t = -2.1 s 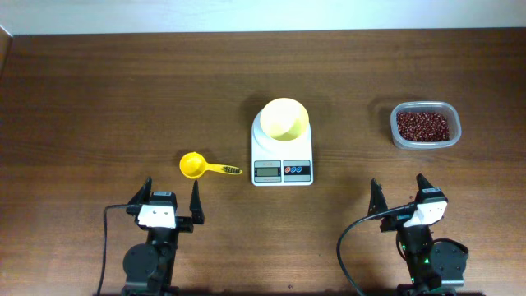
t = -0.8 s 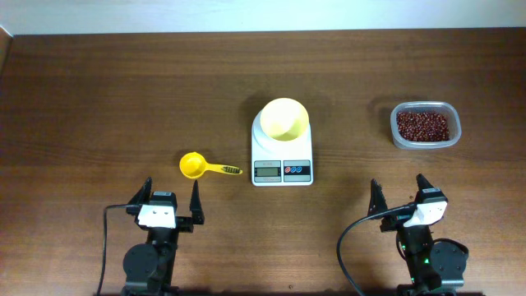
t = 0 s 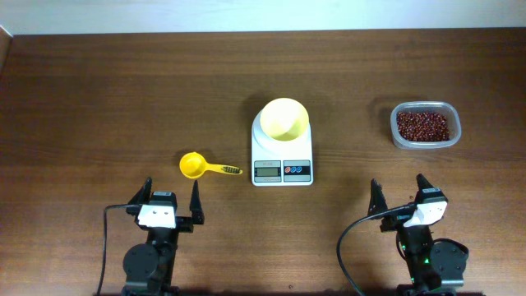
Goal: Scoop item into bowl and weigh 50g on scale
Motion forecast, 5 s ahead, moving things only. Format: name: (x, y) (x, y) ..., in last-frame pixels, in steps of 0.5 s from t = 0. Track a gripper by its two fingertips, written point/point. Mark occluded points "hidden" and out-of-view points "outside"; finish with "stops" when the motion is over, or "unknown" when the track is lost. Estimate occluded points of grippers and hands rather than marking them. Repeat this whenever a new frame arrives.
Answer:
yellow measuring scoop: (204, 167) (204, 167) (204, 167) (204, 167) (204, 167) (204, 167) (204, 167) (207, 167) (211, 168) (205, 159) (195, 151)
robot's left gripper: (152, 180)/(195, 182) (143, 171)/(189, 173) (131, 157)/(181, 158) (143, 119)/(189, 123) (175, 131)/(216, 141) (161, 159)/(196, 137) (173, 183)/(189, 158) (190, 189)/(198, 171) (191, 180)/(191, 180) (193, 152)/(193, 152) (176, 159)/(176, 159)

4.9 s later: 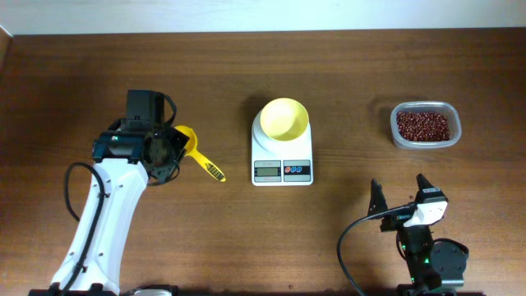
yellow measuring scoop: (196, 150) (194, 154) (229, 162) (234, 157) (237, 154) (233, 155) (233, 155) (238, 156) (261, 164) stops
robot's left gripper: (179, 151)/(179, 151) (176, 164)/(176, 164) (211, 169)/(211, 169) (219, 163)/(219, 163) (220, 160)/(220, 160) (213, 162)/(213, 162) (213, 162)/(213, 162) (220, 164)/(220, 164) (244, 171)/(244, 171) stops
robot's right gripper: (375, 180)/(417, 175) (373, 180)/(412, 176) (368, 182)/(405, 176) (368, 182)/(405, 176) (368, 182)/(405, 176) (366, 182)/(370, 188) (333, 165)/(347, 163) (261, 180)/(270, 180) (266, 171)/(271, 173) stops

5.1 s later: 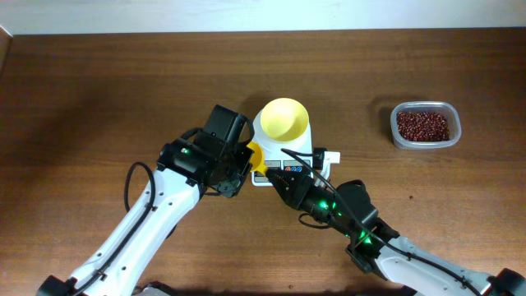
yellow measuring scoop: (263, 164) (263, 164) (265, 164) (265, 163) (262, 159) (290, 142) (347, 144) (349, 146) (358, 147) (371, 145) (386, 142)
robot's left gripper: (246, 170)/(246, 170) (241, 181)/(251, 161) (236, 184)/(254, 147) (226, 178)/(254, 148) (196, 160)/(231, 134) (189, 157)/(230, 141) (188, 156)/(229, 140) (198, 151)/(240, 141) (232, 145)/(232, 145) (267, 164)/(267, 164) (285, 172)/(285, 172)
robot's right gripper: (268, 172)/(269, 172) (269, 172)/(269, 172) (269, 171)/(270, 171) (273, 172)/(273, 171) (270, 166)/(270, 166) (295, 150)/(295, 150) (349, 155)/(350, 155) (350, 158)/(350, 158) (360, 158)/(360, 158) (368, 156)/(368, 156) (385, 153)/(385, 153)

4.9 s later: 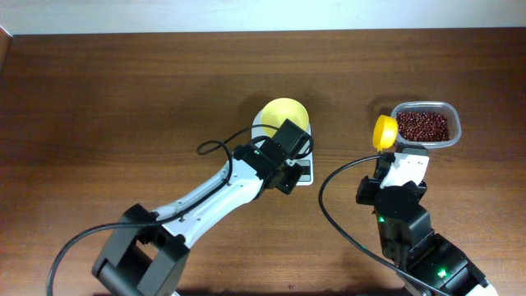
yellow measuring scoop: (385, 142) (390, 141) (390, 146) (390, 149) (392, 151) (394, 152) (394, 152) (394, 152) (394, 151) (389, 138) (377, 126)
robot's left gripper: (285, 171)/(285, 171) (285, 171)/(285, 171) (287, 167)/(287, 167) (288, 165)/(288, 165) (288, 171)/(288, 171) (291, 169)/(291, 169) (288, 166)/(288, 166) (290, 168)/(290, 168) (289, 170)/(289, 170) (243, 130)/(264, 143) (192, 114)/(233, 129)
robot's right gripper: (381, 154)/(381, 154) (386, 154)/(386, 154) (387, 156)/(387, 157) (387, 160)/(387, 160) (389, 164)/(389, 164) (390, 164)/(390, 164) (390, 164)/(390, 164) (390, 164)/(390, 164) (391, 164)/(391, 164) (374, 141)/(374, 141) (372, 132)/(372, 132)

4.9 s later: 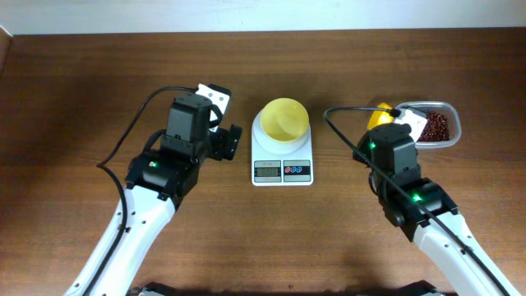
yellow measuring scoop: (379, 126) (370, 129) (369, 146) (393, 161) (410, 155) (415, 142) (420, 128) (423, 120) hidden hidden (432, 125)
robot's left gripper: (192, 115)/(233, 129) (191, 116)/(233, 131) (191, 116)/(233, 131) (191, 119)/(232, 134) (181, 124)/(225, 139) stops
robot's right gripper: (377, 130)/(377, 131) (369, 133)/(369, 133) (369, 151)/(369, 151) (391, 164)/(391, 164) (402, 165)/(402, 165) (442, 140)/(442, 140) (417, 124)/(417, 124) (422, 128)/(422, 128) (435, 131)/(435, 131) (439, 129)/(439, 129) (427, 138)/(427, 138)

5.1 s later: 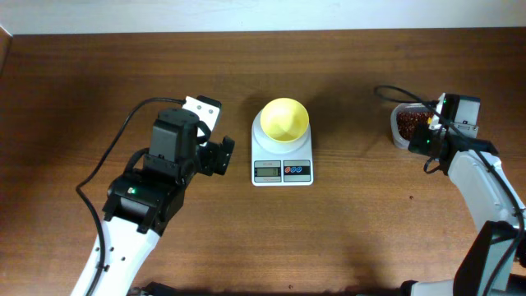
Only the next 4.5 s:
yellow measuring scoop: (432, 125) (431, 128) (430, 131) (432, 135) (438, 135) (440, 133) (436, 126) (369, 116) (324, 120) (313, 113)
robot's right gripper: (425, 138)/(425, 138) (421, 141)/(421, 141) (421, 141)/(421, 141) (430, 145)/(430, 145) (436, 144)/(436, 144) (444, 143)/(444, 143) (441, 136)/(441, 136) (378, 125)/(378, 125) (335, 127)/(335, 127) (317, 121)/(317, 121)

